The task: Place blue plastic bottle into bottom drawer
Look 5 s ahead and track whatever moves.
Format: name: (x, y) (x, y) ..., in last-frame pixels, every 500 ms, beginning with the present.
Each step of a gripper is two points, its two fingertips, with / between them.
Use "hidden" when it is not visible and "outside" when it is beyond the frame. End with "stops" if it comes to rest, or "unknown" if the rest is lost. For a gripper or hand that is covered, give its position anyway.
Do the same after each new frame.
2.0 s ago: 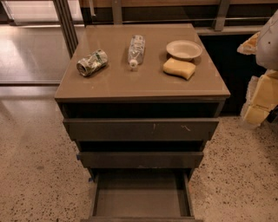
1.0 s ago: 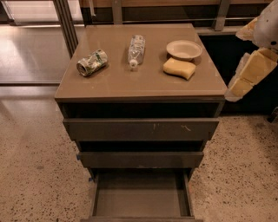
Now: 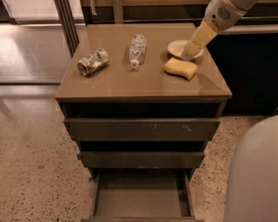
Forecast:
clear plastic bottle with blue label: (138, 50) (138, 50) (138, 50) (137, 50) (137, 50) (137, 50) (137, 50) (137, 50) (137, 50) (136, 48) (135, 44)
robot gripper with yellow fingers: (185, 59)/(201, 28) (163, 52)/(180, 25) (142, 50)/(158, 26) (142, 49)/(158, 26) (143, 45)/(162, 27) (137, 46)/(156, 30) (127, 49)/(146, 34) (122, 52)/(143, 40) (120, 55)/(144, 48) (122, 59)/(144, 51) (126, 58)/(142, 49)

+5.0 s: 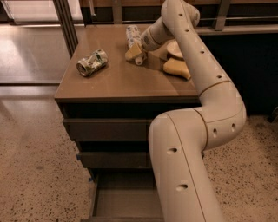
clear plastic bottle with blue label: (135, 44) (133, 43) (132, 43) (130, 47) (129, 56) (131, 54) (132, 49) (138, 40) (156, 17) (169, 17) (164, 49)
robot gripper with yellow fingers: (126, 58)/(142, 49) (131, 56)/(140, 48) (132, 57)/(139, 49) (132, 61)/(140, 51) (134, 68)/(140, 59) (136, 67)/(143, 56) (137, 62)/(144, 52) (142, 55)/(151, 45) (156, 33)/(169, 24) (165, 35)/(178, 28) (160, 68)/(172, 62)

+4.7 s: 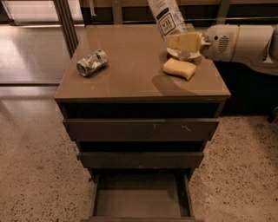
clear plastic bottle with blue label: (170, 22) (161, 63) (153, 86) (146, 101) (147, 119) (155, 138) (161, 148) (161, 155) (154, 165) (148, 174) (146, 180)
robot gripper with yellow fingers: (166, 42)/(180, 36) (157, 81)/(169, 76) (148, 104)/(160, 100) (141, 120)/(152, 116) (141, 138)/(152, 135) (146, 155)/(158, 153) (151, 163)/(162, 162) (152, 168)/(162, 169) (147, 176)/(154, 180) (142, 184)/(147, 190) (140, 189)/(144, 196)

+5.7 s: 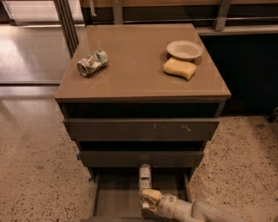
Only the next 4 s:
clear plastic bottle with blue label: (145, 185) (149, 187) (152, 189) (155, 189) (156, 182) (157, 178) (157, 178) (156, 178) (153, 179)
robot gripper with yellow fingers: (141, 192)/(143, 202) (144, 193)/(146, 202) (147, 193)/(149, 203) (149, 192)/(151, 201) (149, 186)/(151, 194) (151, 182)/(153, 190) (151, 182)/(153, 190) (151, 180)/(155, 193) (152, 173)/(159, 203)

